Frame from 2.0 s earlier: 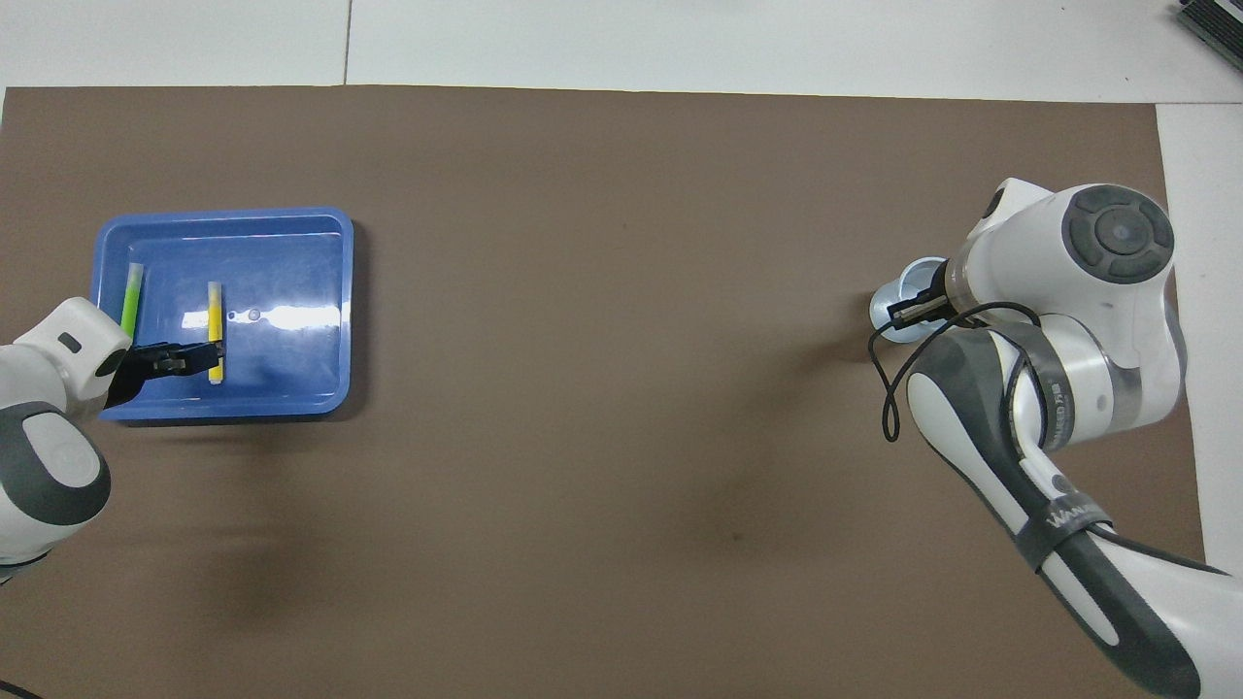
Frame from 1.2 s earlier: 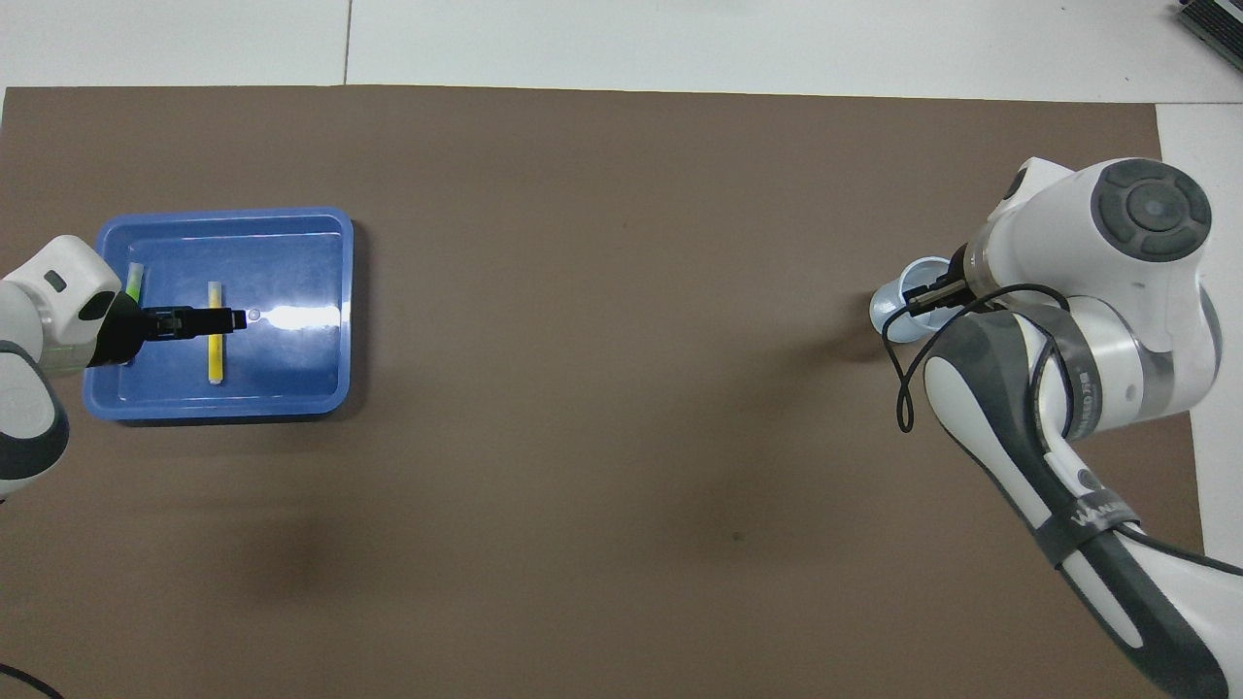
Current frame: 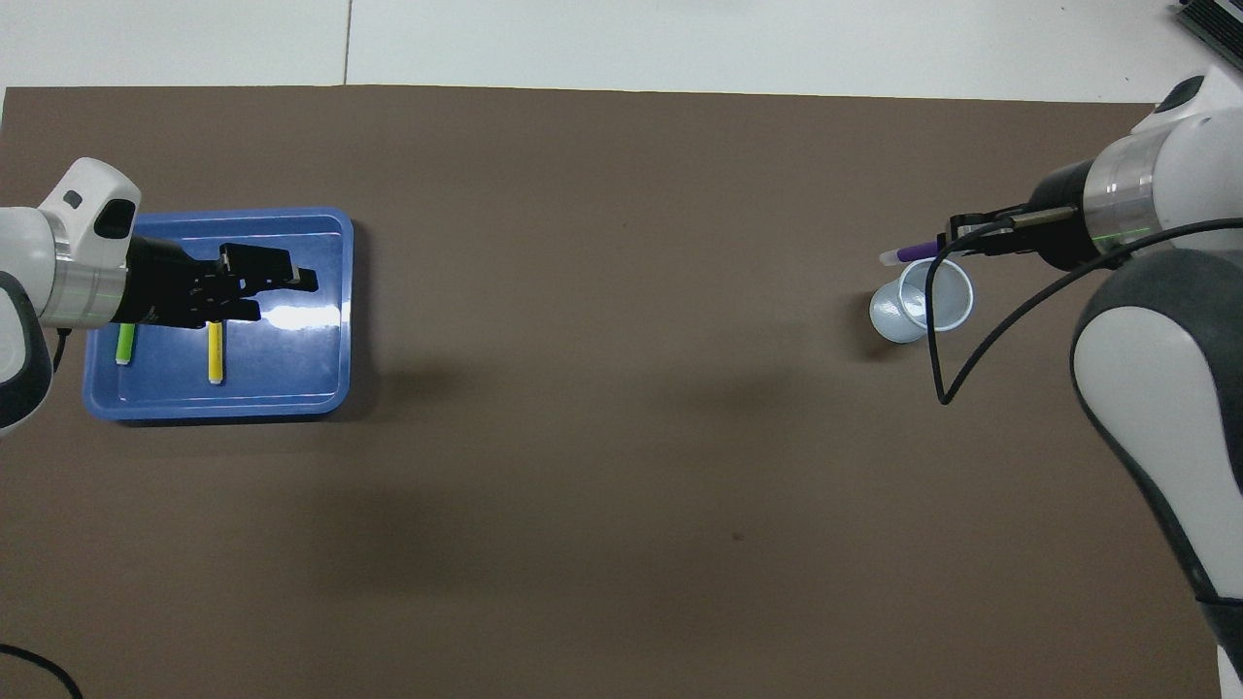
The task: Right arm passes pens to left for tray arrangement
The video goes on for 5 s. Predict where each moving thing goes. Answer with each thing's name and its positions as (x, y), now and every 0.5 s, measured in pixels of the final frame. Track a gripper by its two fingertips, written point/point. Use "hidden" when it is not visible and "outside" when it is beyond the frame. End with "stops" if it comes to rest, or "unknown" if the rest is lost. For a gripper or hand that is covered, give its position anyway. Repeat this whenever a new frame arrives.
purple pen: (938, 249) (818, 249) (678, 235) (587, 230) (579, 233) (579, 234) (579, 235) (561, 233) (523, 241) (480, 259) (425, 267)
robot's left gripper: (309, 280)/(256, 308) (382, 248)/(352, 310) (441, 224)/(430, 313) (485, 194)/(484, 287) (508, 186)/(510, 269) (546, 198)/(546, 262) (573, 216)/(572, 246) (571, 216)/(571, 235) (557, 220)/(556, 237) (493, 257)/(484, 269) (418, 271)/(405, 278)
robot's right gripper: (962, 247)/(945, 248) (803, 249)/(787, 244) (660, 233)/(647, 221) (592, 240)/(579, 228) (592, 239)/(579, 227) (592, 239)/(579, 228) (592, 241)/(579, 230) (589, 246)/(576, 234) (638, 241)/(597, 196) (816, 242)/(749, 190) (1036, 277)/(948, 266)

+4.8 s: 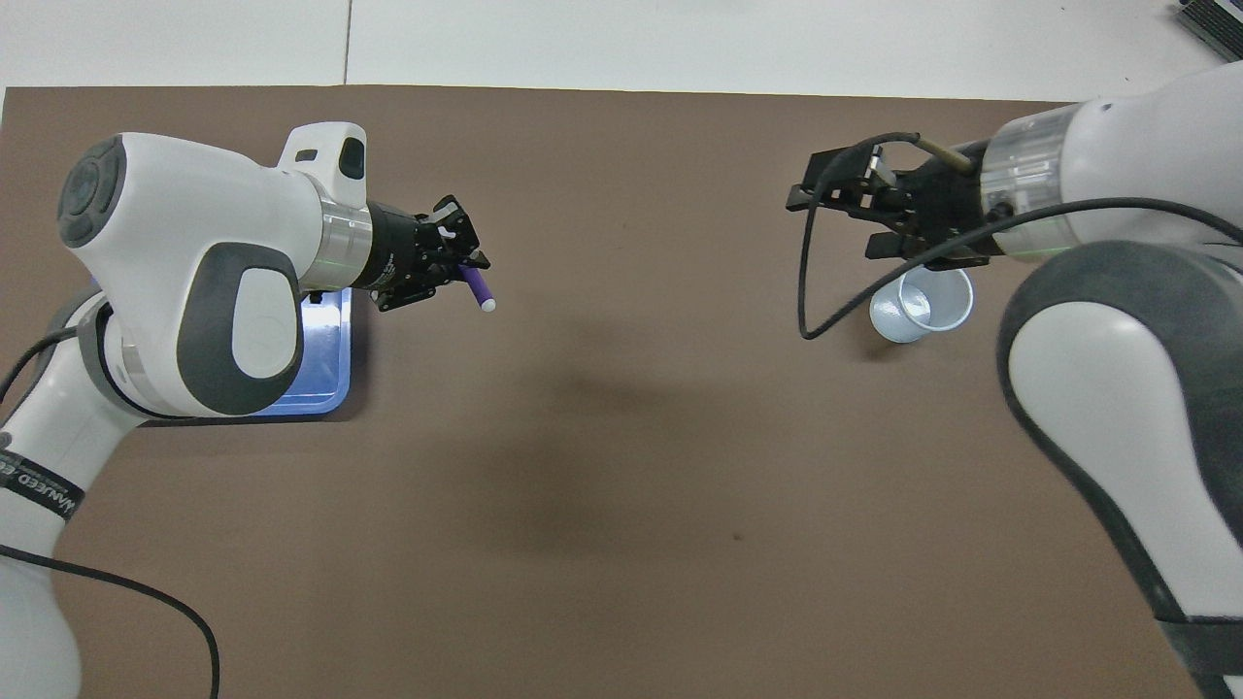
purple pen: (466, 266) (357, 268) (321, 269) (290, 282) (291, 313) (291, 313) (301, 318) stops
robot's left gripper: (439, 265)/(427, 274) (369, 270)/(354, 273) (312, 278)/(297, 278) (303, 291)/(289, 290) (305, 314)/(292, 313) (304, 318)/(291, 318) (319, 319)/(270, 318) (320, 307)/(252, 306) (323, 274)/(249, 269) (299, 272)/(215, 272) (274, 280)/(184, 280)
robot's right gripper: (973, 265)/(891, 241) (1095, 285)/(999, 285) (1135, 304)/(1036, 304) (1152, 314)/(1051, 313) (1214, 360)/(1105, 356) (1210, 417)/(1101, 413) (1227, 430)/(1113, 427) (1238, 433)/(1122, 431) stops

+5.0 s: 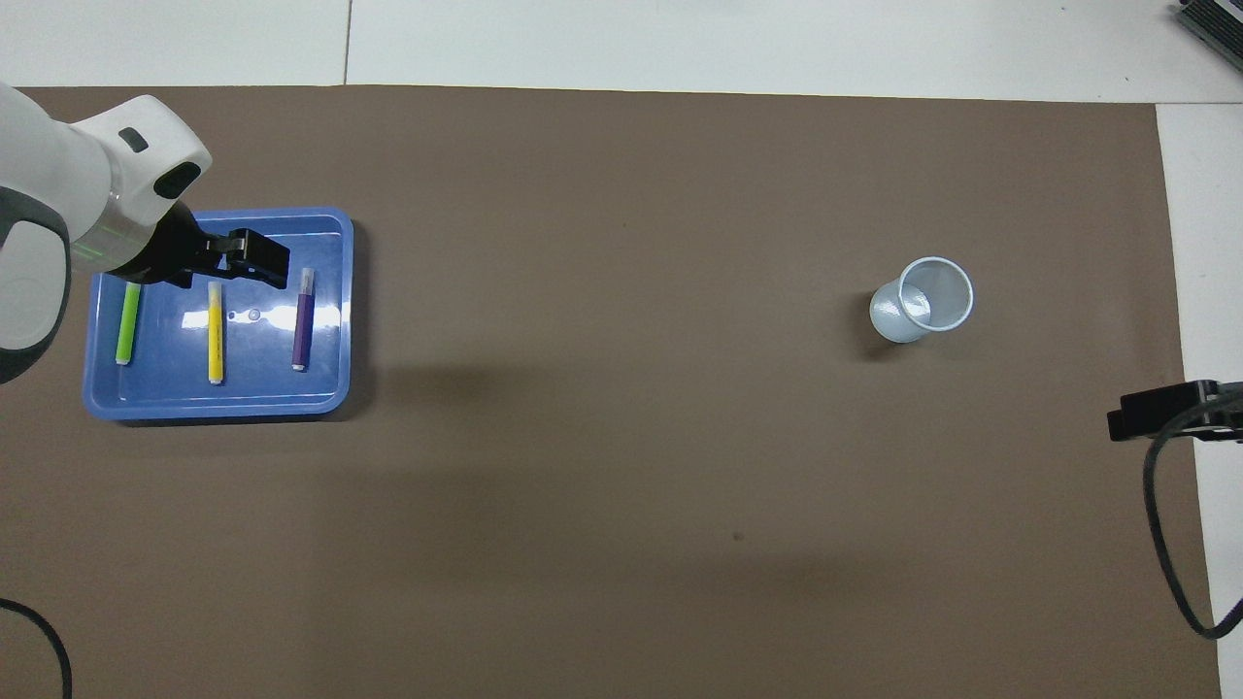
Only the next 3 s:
robot's left gripper: (276, 279)/(186, 279) (223, 305)/(121, 307) (145, 359)/(31, 367) (122, 388)/(3, 389) (112, 381)/outside (116, 390)/(4, 395) (125, 389)/(15, 395)

